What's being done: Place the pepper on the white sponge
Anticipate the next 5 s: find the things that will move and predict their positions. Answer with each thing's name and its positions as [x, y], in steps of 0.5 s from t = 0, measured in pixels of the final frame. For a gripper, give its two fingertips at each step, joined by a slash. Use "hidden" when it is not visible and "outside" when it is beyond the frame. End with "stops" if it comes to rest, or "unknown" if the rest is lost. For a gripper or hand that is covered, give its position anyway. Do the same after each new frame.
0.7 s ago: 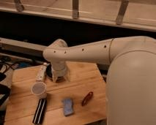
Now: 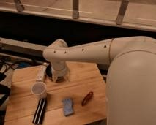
robot's right gripper: [55, 82]/[70, 81] [55, 82]/[70, 81] [55, 82]/[70, 81] [55, 82]/[70, 81] [56, 84]/[71, 82] [57, 86]/[72, 83] [57, 87]/[72, 85] [58, 90]/[73, 88] [63, 87]/[78, 87] [73, 86]/[87, 91] [73, 89]/[87, 93]

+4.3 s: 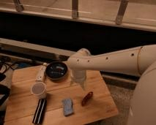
robot's right gripper: [71, 85]/[85, 89] [71, 88]/[86, 92] [73, 91]/[87, 96] [75, 93]/[89, 98] [77, 91]/[90, 97] [78, 91]/[90, 96] [77, 88]/[89, 93] [75, 88]/[91, 95] [76, 88]/[91, 96] [76, 90]/[91, 97] [76, 91]/[92, 98]

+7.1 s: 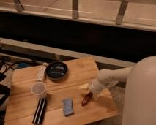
dark red pepper: [87, 99] [87, 99] [87, 99] [87, 99] [87, 99] [84, 98] [80, 97] [78, 97] [75, 99] [73, 100] [71, 100]
robot's right gripper: [80, 90]/[95, 98] [81, 90]/[95, 99] [81, 91]/[96, 100] [83, 93]/[94, 100] [85, 95]/[92, 99] [86, 95]/[88, 96] [80, 93]/[82, 94] [77, 93]/[79, 94] [75, 94]/[77, 95] [73, 95]/[75, 96] [72, 96]/[74, 97]

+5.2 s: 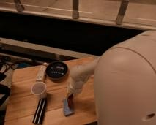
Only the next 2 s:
robot's right gripper: [70, 97]/[73, 97] [69, 98]/[71, 99] [69, 99]/[71, 99] stops

